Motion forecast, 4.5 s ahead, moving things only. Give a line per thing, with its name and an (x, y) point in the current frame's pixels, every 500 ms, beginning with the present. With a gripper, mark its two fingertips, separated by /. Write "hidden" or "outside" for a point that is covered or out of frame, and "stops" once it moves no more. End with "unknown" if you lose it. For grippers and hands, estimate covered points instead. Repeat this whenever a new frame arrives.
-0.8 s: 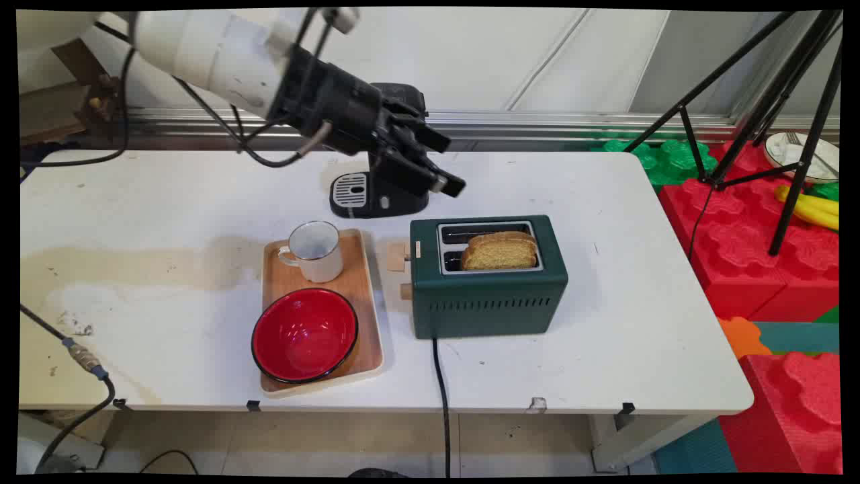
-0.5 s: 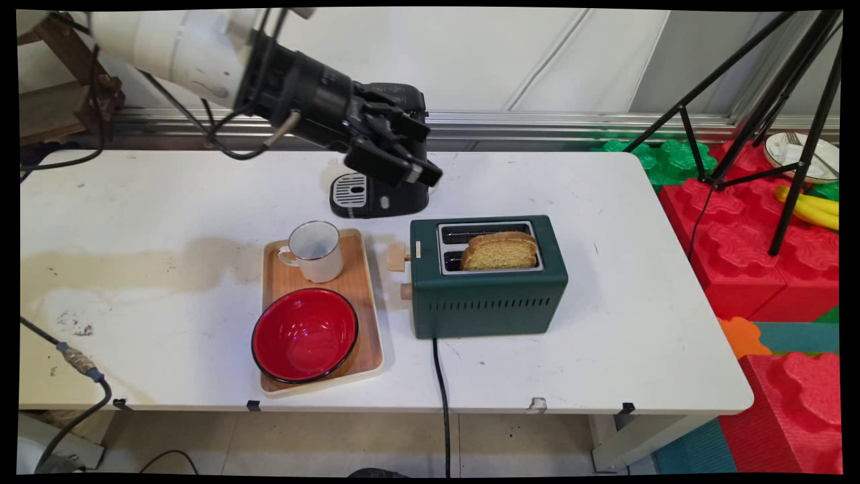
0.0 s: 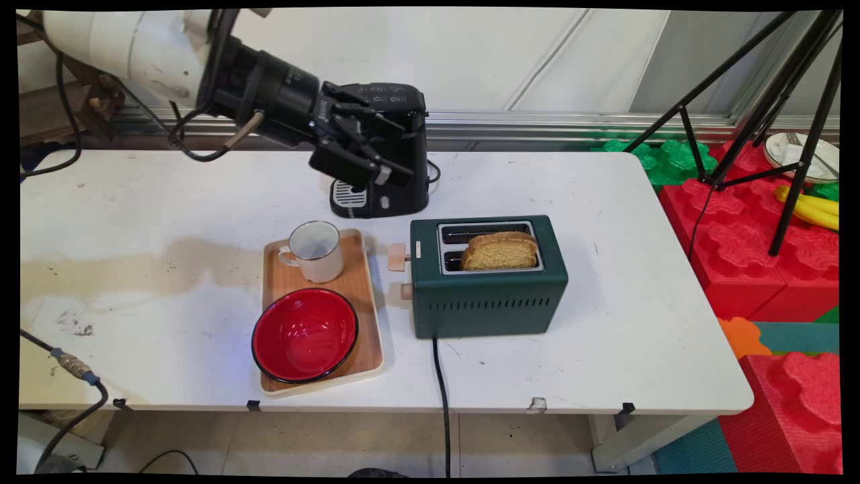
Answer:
beige toaster lever: (396, 257) (396, 257) (396, 257) (396, 257) (396, 257) (396, 257) (397, 259) (398, 264) (398, 273) (398, 278)
black gripper: (407, 180)/(404, 129) (392, 193)/(391, 139) (394, 194)/(394, 162) (396, 195)/(399, 185) (397, 214)/(400, 207) (399, 235)/(401, 228) (401, 250)/(404, 243) (405, 259)/(408, 252) (404, 270)/(406, 263) (398, 276)/(400, 269)

